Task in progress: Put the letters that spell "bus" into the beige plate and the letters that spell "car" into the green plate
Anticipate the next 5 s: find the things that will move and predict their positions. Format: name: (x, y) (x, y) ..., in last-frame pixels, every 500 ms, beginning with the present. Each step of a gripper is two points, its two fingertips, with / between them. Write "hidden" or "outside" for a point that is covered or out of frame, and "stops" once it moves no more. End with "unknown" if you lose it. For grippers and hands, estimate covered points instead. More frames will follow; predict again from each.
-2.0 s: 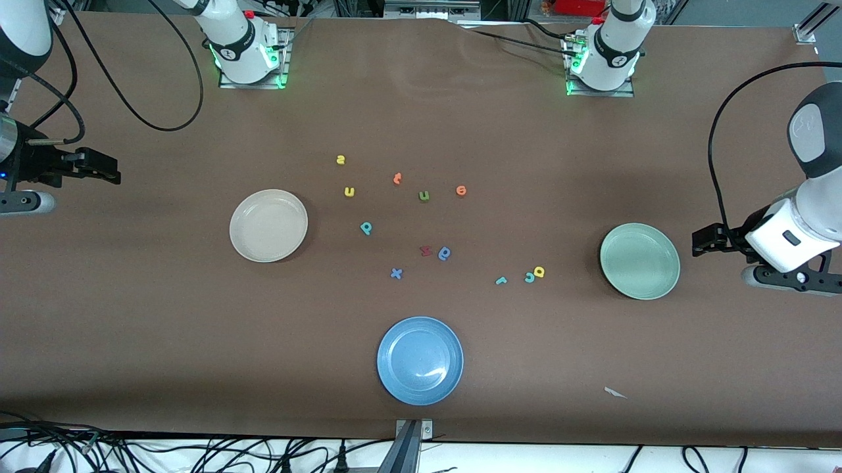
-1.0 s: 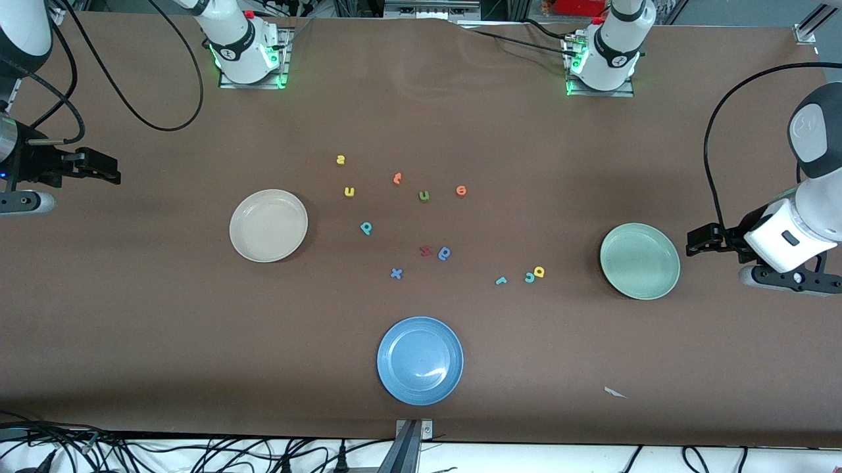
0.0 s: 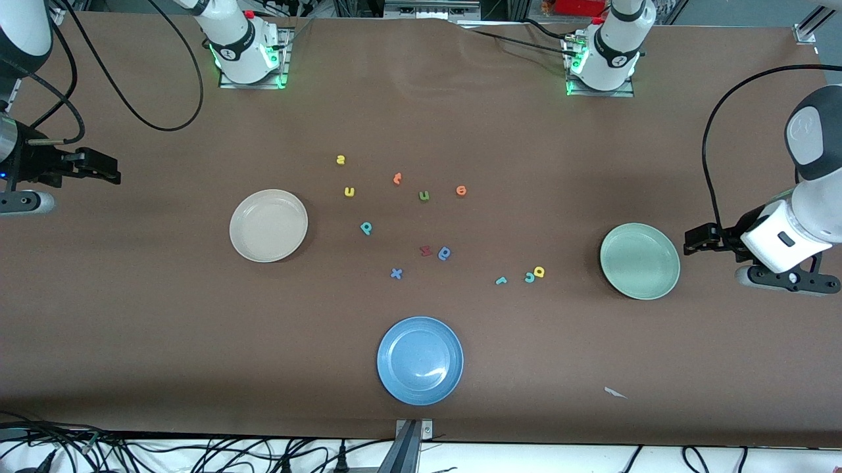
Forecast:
robot's left gripper: (686, 250)/(734, 257) (685, 250)/(733, 256) (685, 250)/(733, 256) (685, 250)/(733, 256) (685, 250)/(733, 256) (685, 250)/(733, 256) (685, 250)/(733, 256) (681, 250)/(728, 257) (658, 253)/(704, 258) (619, 264)/(661, 264) (577, 275)/(615, 269)

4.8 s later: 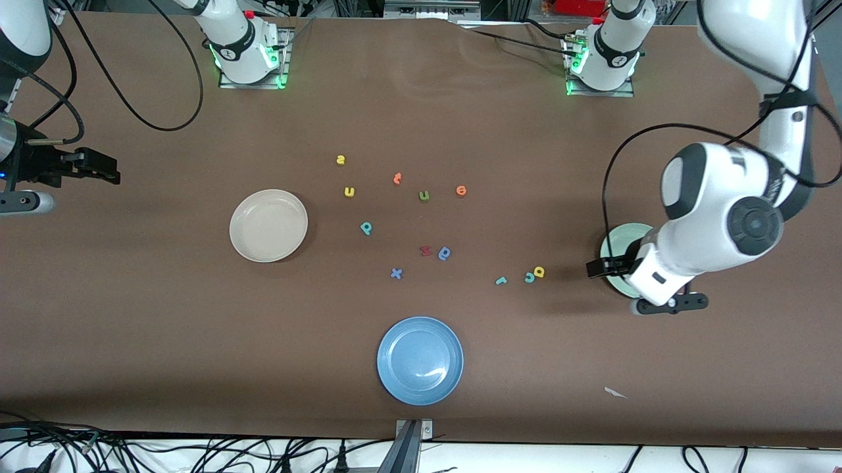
robot's left gripper: (592, 273)/(633, 269) (558, 278)/(592, 270) (531, 267)/(562, 261) (529, 272)/(558, 267) (525, 271)/(552, 266) (506, 273)/(533, 267) (478, 281)/(505, 274) (481, 286)/(506, 279) (483, 286)/(503, 280) stops
robot's right gripper: (63, 182)/(116, 179) (63, 182)/(116, 179) (63, 182)/(116, 179) (63, 182)/(116, 179) (63, 182)/(116, 179) (62, 182)/(116, 179) (63, 184)/(117, 182) (91, 191)/(142, 186) (151, 202)/(199, 198) (238, 214)/(282, 213) (285, 204)/(324, 203)

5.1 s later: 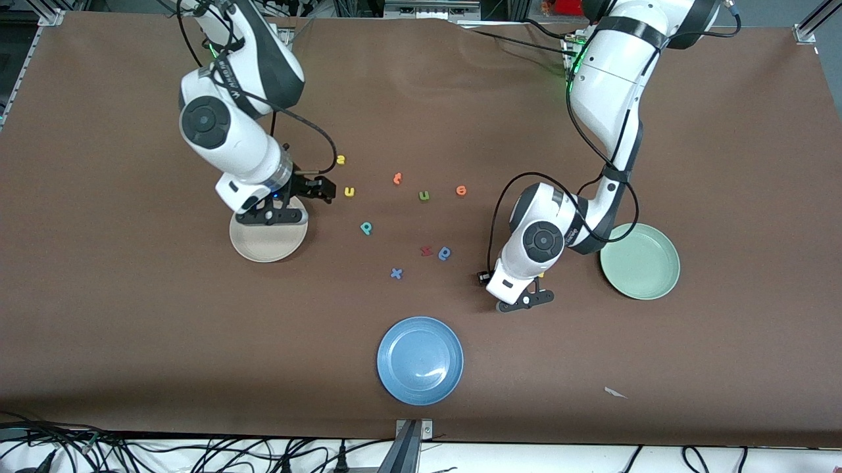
yellow letter s: (341, 159) hidden hidden hidden hidden hidden hidden hidden hidden (277, 195) (288, 213)
robot's left gripper: (487, 282)/(507, 277) (490, 281)/(504, 278) (492, 280)/(502, 278) (534, 269)/(545, 266) (623, 251)/(635, 251) (617, 252)/(630, 252) (606, 261)/(641, 262) (545, 269)/(579, 268) (533, 276)/(560, 274) (527, 274)/(553, 272) (524, 271)/(550, 269)
robot's right gripper: (290, 200)/(328, 199) (310, 184)/(345, 180) (315, 182)/(348, 178) (325, 171)/(354, 168) (329, 163)/(357, 159) (337, 160)/(355, 157) (343, 159)/(351, 158) (338, 160)/(346, 159) (302, 176)/(310, 174) (272, 190)/(280, 188) (267, 196)/(285, 190)

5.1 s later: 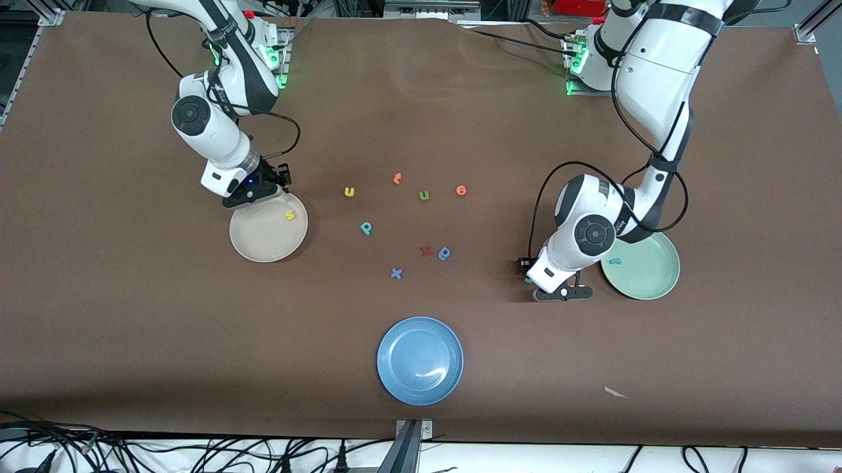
yellow letter a: hidden hidden hidden hidden (583, 267) hidden hidden hidden hidden (639, 255) hidden
robot's left gripper: (524, 270)/(549, 269) (527, 270)/(546, 269) (531, 270)/(543, 270) (532, 271)/(542, 270) (560, 266)/(571, 266) (633, 256)/(644, 256) (646, 252)/(659, 252) (627, 269)/(664, 267) (558, 271)/(592, 258) (517, 292)/(546, 276) (514, 294)/(541, 279)
robot's right gripper: (267, 197)/(286, 191) (305, 195)/(323, 192) (337, 197)/(356, 194) (348, 196)/(366, 193) (345, 195)/(363, 192) (343, 193)/(360, 190) (345, 192)/(357, 190) (347, 192)/(356, 191) (307, 196)/(316, 194) (275, 208)/(284, 205) (257, 218)/(278, 212)

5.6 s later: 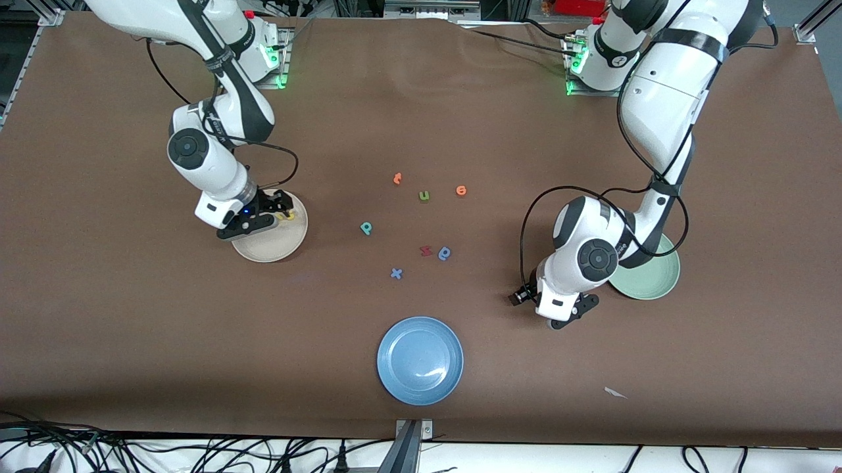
robot's left gripper: (514, 297)/(537, 283) (513, 296)/(537, 283) (519, 295)/(532, 287) (521, 294)/(530, 289) (521, 294)/(530, 289) (529, 297)/(538, 292) (580, 275)/(591, 271) (640, 255)/(651, 254) (630, 252)/(644, 251) (640, 258)/(678, 256) (676, 242)/(721, 239)
robot's right gripper: (251, 224)/(285, 215) (290, 229)/(323, 219) (336, 227)/(369, 221) (346, 226)/(378, 219) (352, 225)/(381, 218) (351, 230)/(380, 222) (357, 230)/(380, 224) (362, 230)/(374, 227) (354, 236)/(367, 233) (308, 243)/(321, 240) (249, 230)/(263, 226)

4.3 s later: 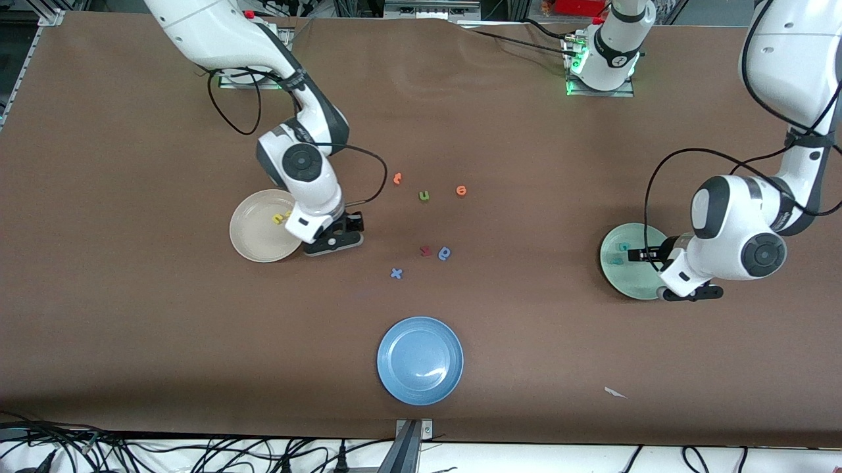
robot's left gripper: (632, 254)/(660, 252) (660, 253)/(702, 251) (688, 230)/(735, 227) (707, 210)/(756, 208) (702, 194)/(751, 195) (701, 193)/(749, 195) (688, 180)/(741, 185) (698, 180)/(751, 187) stops
robot's right gripper: (334, 241)/(347, 238) (264, 238)/(278, 233) (248, 226)/(268, 219) (238, 226)/(273, 216) (209, 223)/(251, 215) (109, 205)/(163, 203) (93, 192)/(145, 191) (101, 179)/(151, 177) (79, 178)/(132, 177) (74, 173)/(133, 171) (74, 171)/(131, 170)

